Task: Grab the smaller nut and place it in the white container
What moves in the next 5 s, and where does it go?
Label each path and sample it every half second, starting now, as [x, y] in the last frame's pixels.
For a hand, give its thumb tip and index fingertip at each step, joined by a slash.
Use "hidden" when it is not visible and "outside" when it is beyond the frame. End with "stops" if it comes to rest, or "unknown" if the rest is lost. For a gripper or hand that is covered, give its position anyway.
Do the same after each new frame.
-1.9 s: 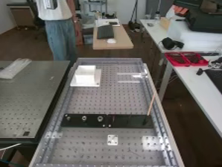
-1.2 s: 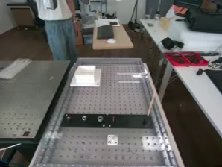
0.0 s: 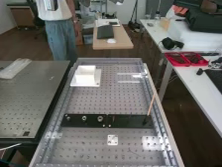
five-fingered robot hand: [87, 6]/[120, 3] [88, 7]/[121, 6] [95, 15]/[123, 11] [107, 26]/[127, 17] [115, 39]/[129, 26] [110, 58]/[125, 44] [105, 76]/[120, 63] [91, 96]/[105, 83] [78, 116]/[91, 103] [73, 128]/[86, 116] [73, 133]/[86, 120]
black-gloved human hand: outside outside outside outside outside outside [55, 10]/[62, 8] [49, 17]/[57, 16] [44, 27]/[52, 26] [44, 33]/[51, 30] [44, 35]/[51, 33]

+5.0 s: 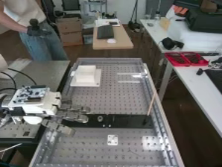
five-fingered robot hand: [73, 133]/[86, 120] [76, 134]/[88, 121] [78, 134]/[89, 121] [79, 136]/[91, 124] [80, 135]/[91, 123] [81, 135]/[92, 123] [82, 135]/[92, 122] [82, 135]/[92, 123] [82, 135]/[92, 123] [84, 130]/[93, 117] [87, 111]/[95, 98]
black-gloved human hand: [44, 35]/[51, 33] [45, 37]/[52, 35] [46, 38]/[52, 36] [46, 40]/[53, 37] [47, 40]/[53, 38] [47, 40]/[54, 38] [48, 40]/[54, 38] [48, 41]/[54, 39] [48, 41]/[54, 38] [49, 37]/[55, 35] [51, 28]/[57, 25]

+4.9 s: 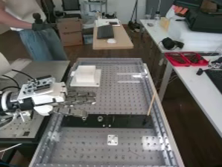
five-fingered robot hand: [86, 115]/[95, 102] [90, 96]/[97, 85] [93, 78]/[100, 68] [97, 63]/[102, 54] [101, 64]/[106, 56] [104, 66]/[109, 57] [103, 42]/[117, 25] [91, 52]/[111, 31] [93, 52]/[113, 31] stops
black-gloved human hand: [50, 28]/[56, 25] [55, 26]/[60, 23] [59, 24]/[64, 22] [62, 21]/[67, 19] [60, 14]/[64, 11] [58, 7]/[62, 4] outside outside outside outside outside
bare human hand: outside outside outside outside outside [70, 17]/[76, 17] [99, 32]/[106, 31] outside outside outside outside

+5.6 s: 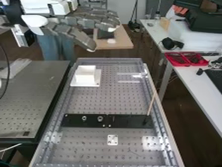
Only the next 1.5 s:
five-fingered robot hand: [94, 49]/[113, 28] [92, 48]/[112, 27] [90, 47]/[110, 26] [89, 47]/[109, 25]

